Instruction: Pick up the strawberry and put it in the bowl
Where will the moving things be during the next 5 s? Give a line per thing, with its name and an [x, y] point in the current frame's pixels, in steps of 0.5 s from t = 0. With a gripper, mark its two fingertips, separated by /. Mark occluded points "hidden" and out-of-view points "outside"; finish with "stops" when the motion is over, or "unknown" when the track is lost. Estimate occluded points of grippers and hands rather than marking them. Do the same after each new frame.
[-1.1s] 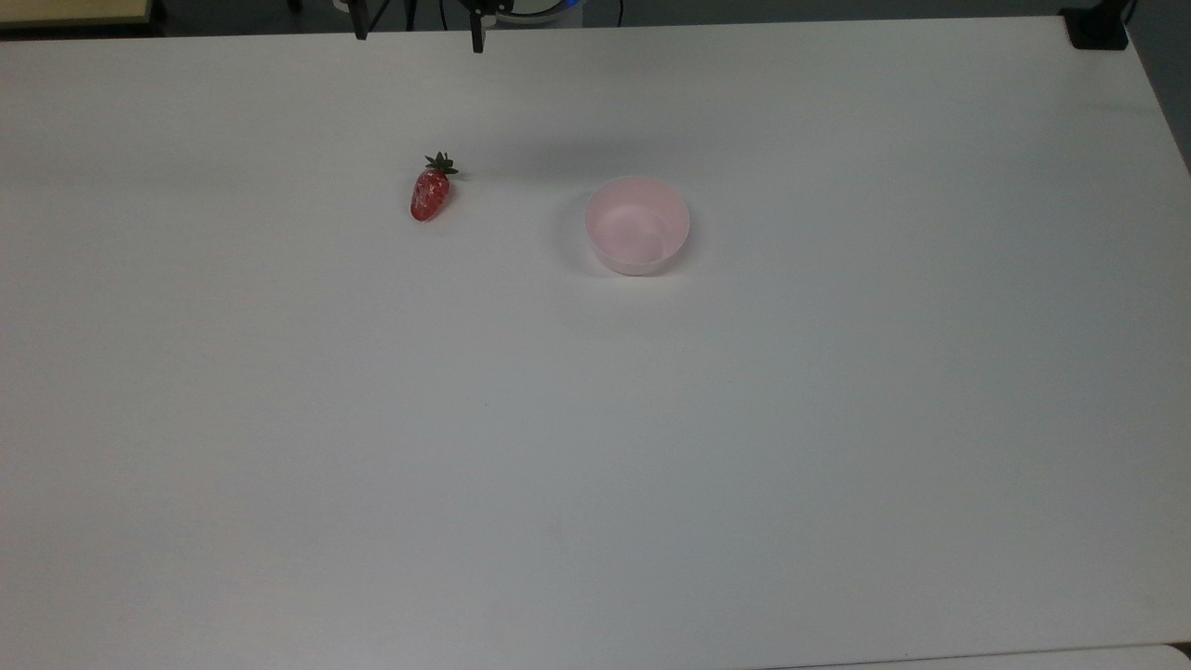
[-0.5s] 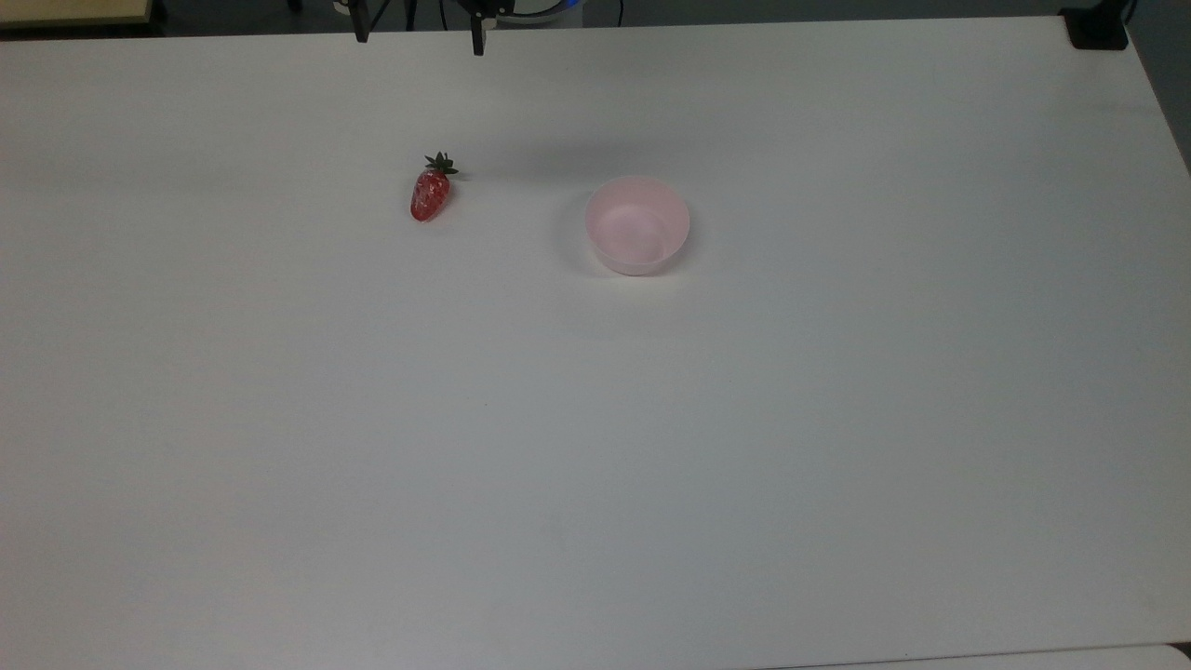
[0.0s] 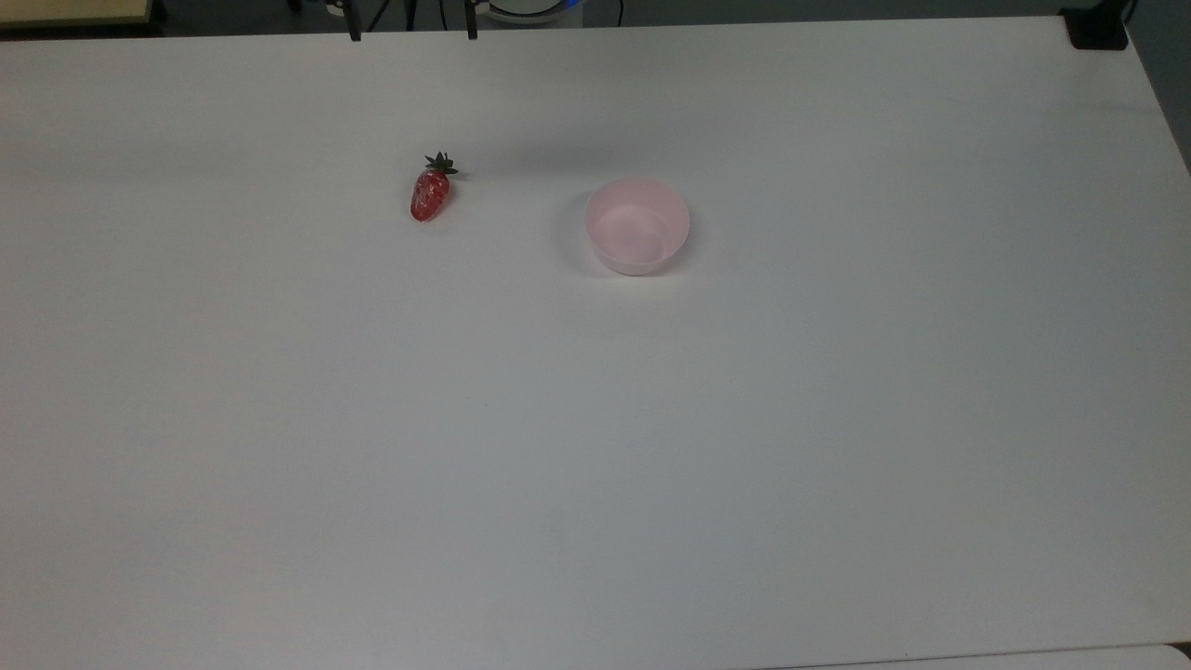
red strawberry: [432, 190] [432, 190] [432, 190] [432, 190] [432, 190] [432, 190] [432, 192] [512, 177] [592, 183] [632, 210] [648, 231]
black two-finger gripper: [355, 39]/[473, 37] [345, 70]/[453, 58] [373, 127]/[465, 125] [386, 155]/[464, 171] [388, 174]/[454, 195] [400, 190]/[451, 208] [412, 199]/[447, 210] [492, 184]/[531, 195] [569, 193]/[608, 201] [594, 210]/[648, 221] [578, 205]/[663, 225]

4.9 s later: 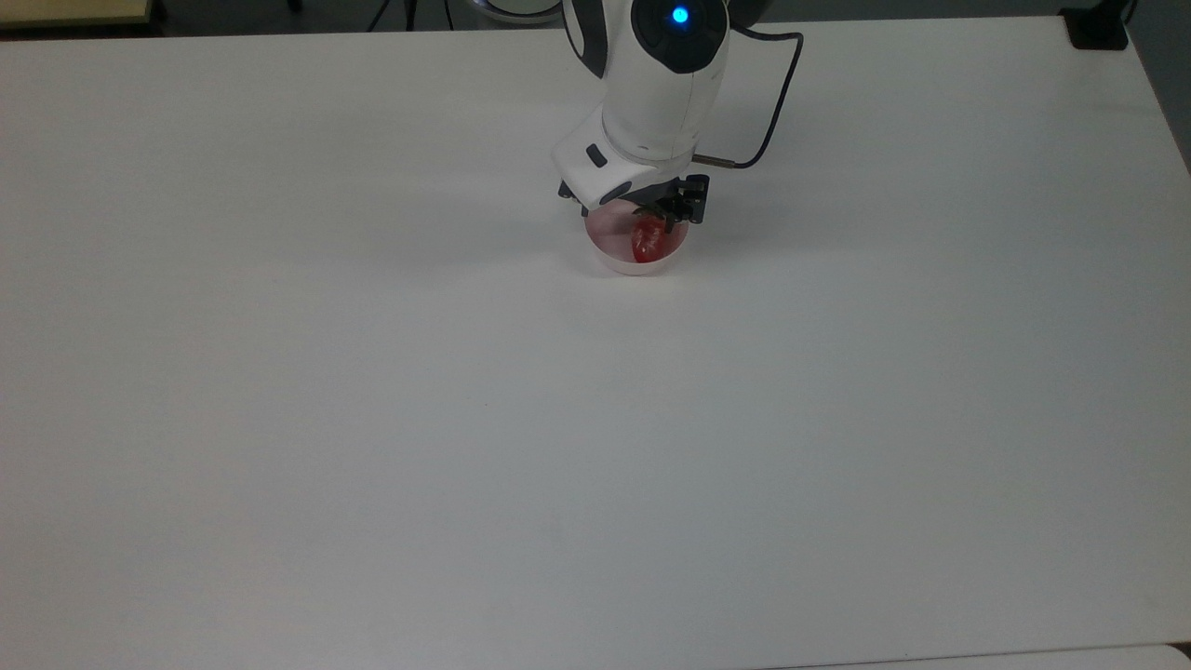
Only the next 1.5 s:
black two-finger gripper: [584, 214]/[668, 231] [562, 184]/[651, 210] [483, 99]/[577, 138] [397, 45]/[499, 85]

